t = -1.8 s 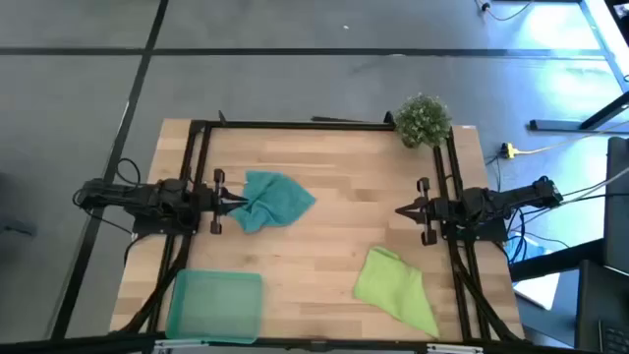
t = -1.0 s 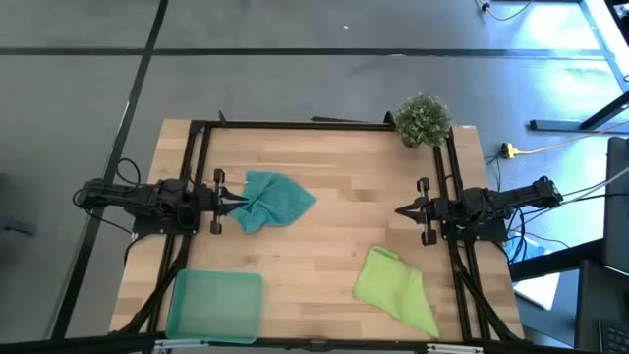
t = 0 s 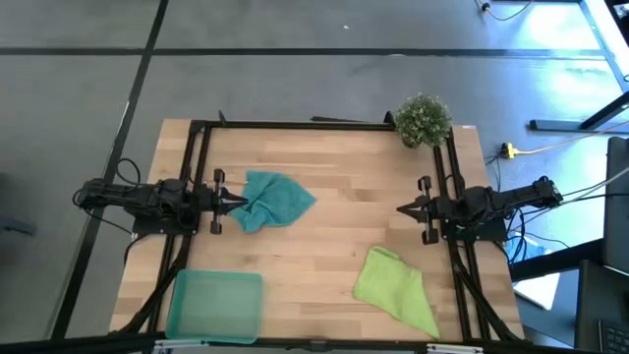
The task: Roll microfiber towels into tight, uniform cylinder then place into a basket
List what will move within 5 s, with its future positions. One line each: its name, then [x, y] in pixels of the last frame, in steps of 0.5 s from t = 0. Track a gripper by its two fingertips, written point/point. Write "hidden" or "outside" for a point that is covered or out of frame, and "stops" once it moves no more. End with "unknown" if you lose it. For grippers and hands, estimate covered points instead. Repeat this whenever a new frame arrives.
robot's left gripper: [249, 201]/[249, 203] [249, 200]/[249, 203] [249, 202]/[249, 203] [248, 200]/[248, 201] [248, 191]/[248, 191] [251, 196]/[251, 196] [250, 199]/[252, 204] [253, 207]/[254, 211] [257, 210]/[258, 215] [257, 212]/[259, 216] [268, 209]/[268, 209]
robot's right gripper: [397, 210]/[397, 209] [396, 211]/[396, 210] [395, 212]/[395, 211] [395, 199]/[395, 199] [395, 199]/[395, 199] [395, 197]/[395, 196] [395, 197]/[395, 196] [395, 197]/[395, 196] [395, 196]/[395, 196] [395, 196]/[395, 195] [398, 192]/[398, 192]

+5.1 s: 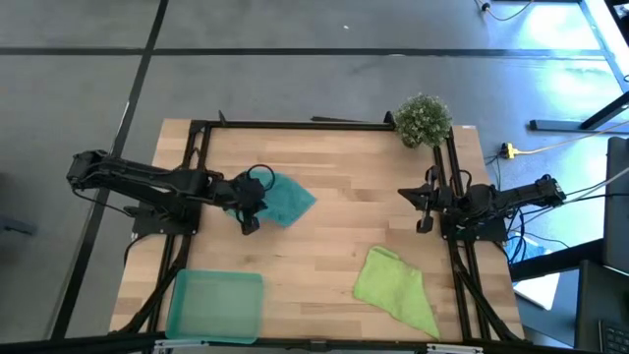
teal microfiber towel: [271, 200] [272, 198] [273, 198] [273, 198] [273, 198] [273, 198] [273, 195] [269, 183] [277, 147] [287, 138] [291, 169]
robot's left gripper: [268, 207]/[268, 207] [258, 204]/[258, 204] [255, 209]/[255, 209] [255, 211]/[255, 211] [254, 212]/[254, 212] [254, 212]/[254, 212] [254, 209]/[254, 209] [249, 168]/[249, 168] [243, 121]/[243, 121] [251, 131]/[251, 131] [256, 183]/[256, 183]
robot's right gripper: [398, 191]/[398, 191] [378, 186]/[378, 186] [338, 188]/[338, 184] [316, 208]/[316, 201] [313, 203]/[313, 196] [312, 206]/[312, 199] [312, 201]/[312, 200] [316, 162]/[316, 162] [333, 121]/[333, 121] [339, 125]/[339, 125] [345, 176]/[345, 176]

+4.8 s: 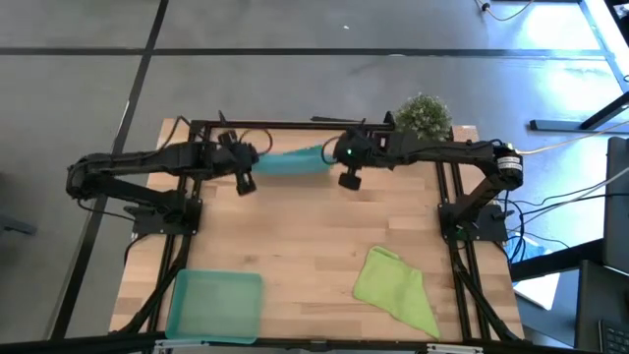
teal microfiber towel: [292, 161] [291, 180] [290, 194] [291, 199] stops
robot's left gripper: [255, 161]/[255, 161] [259, 209]/[259, 209] [258, 227]/[258, 227] [259, 226]/[259, 230] [260, 203]/[261, 207] [255, 199]/[257, 203] [256, 214]/[257, 217] [264, 223]/[264, 226] [247, 212]/[248, 216] [255, 228]/[256, 231] [247, 232]/[247, 235]
robot's right gripper: [343, 158]/[343, 158] [343, 202]/[343, 202] [344, 216]/[344, 216] [341, 219]/[342, 212] [335, 217]/[335, 207] [330, 229]/[330, 220] [333, 216]/[333, 208] [334, 195]/[336, 186] [324, 213]/[324, 204] [327, 192]/[328, 183] [328, 215]/[326, 206]

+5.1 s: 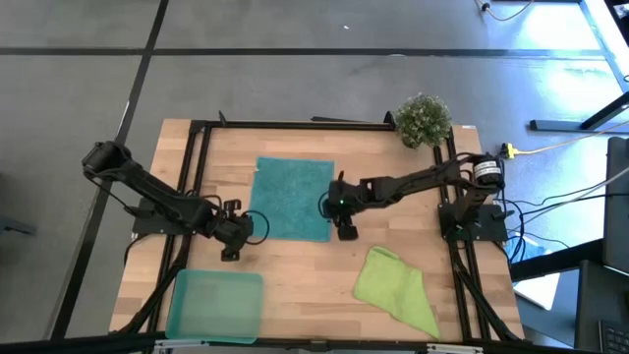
teal microfiber towel: [292, 199] [292, 199] [292, 199] [292, 199] [292, 195] [292, 185] [292, 178] stops
robot's left gripper: [247, 232]/[246, 236] [244, 231]/[244, 233] [245, 232]/[245, 232] [245, 234]/[245, 234] [248, 232]/[248, 232] [248, 202]/[248, 202] [246, 178]/[246, 178] [248, 164]/[248, 164] [244, 156]/[246, 158] [256, 174]/[259, 178] [258, 199]/[259, 203]
robot's right gripper: [328, 221]/[326, 212] [329, 231]/[326, 222] [329, 246]/[326, 237] [326, 241]/[324, 235] [328, 232]/[328, 231] [329, 191]/[329, 191] [330, 162]/[330, 162] [331, 152]/[331, 152] [327, 154]/[329, 150] [319, 185]/[319, 177] [324, 178]/[326, 171]

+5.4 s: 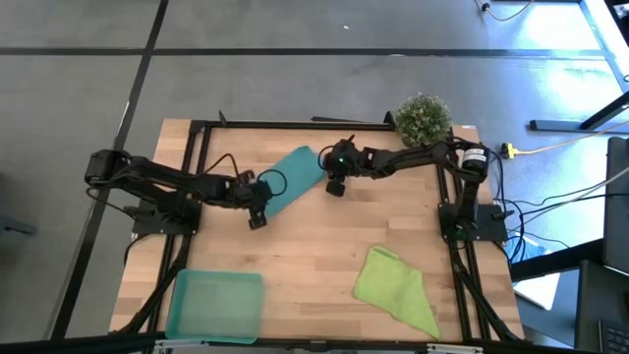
teal microfiber towel: [288, 182] [287, 183] [288, 188] [289, 189] [292, 190] [296, 192] [296, 192] [296, 192] [296, 192] [297, 185] [299, 174]
robot's left gripper: [267, 197]/[268, 202] [253, 198]/[255, 202] [267, 211]/[269, 215] [262, 203]/[264, 207] [268, 211]/[270, 215] [277, 211]/[278, 215] stops
robot's right gripper: [324, 172]/[326, 165] [319, 181]/[320, 175] [321, 168]/[323, 162] [313, 186]/[313, 180] [314, 181]/[315, 174] [311, 186]/[311, 179] [309, 227]/[305, 221] [304, 229]/[301, 222] [298, 232]/[295, 226] [294, 214]/[294, 213] [297, 179]/[297, 179]

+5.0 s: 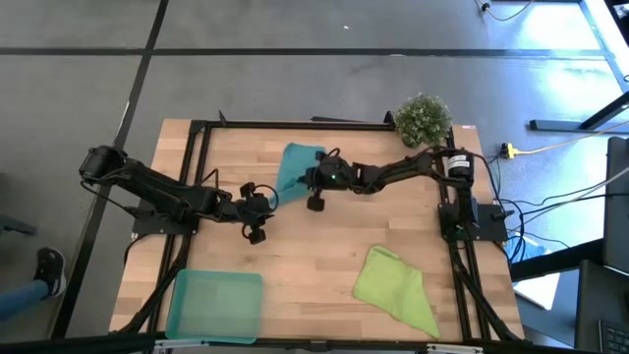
teal microfiber towel: [299, 174] [304, 160] [309, 154] [309, 154] [309, 154] [309, 154] [307, 170] [301, 188] [298, 193] stops
robot's right gripper: [297, 179]/[297, 179] [313, 157]/[313, 157] [324, 147]/[324, 147] [322, 149]/[324, 147] [319, 151]/[324, 143] [324, 169]/[328, 161] [323, 190]/[325, 182] [312, 217]/[313, 209] [318, 216]/[317, 207] [317, 219]/[316, 210] [318, 211]/[317, 209]

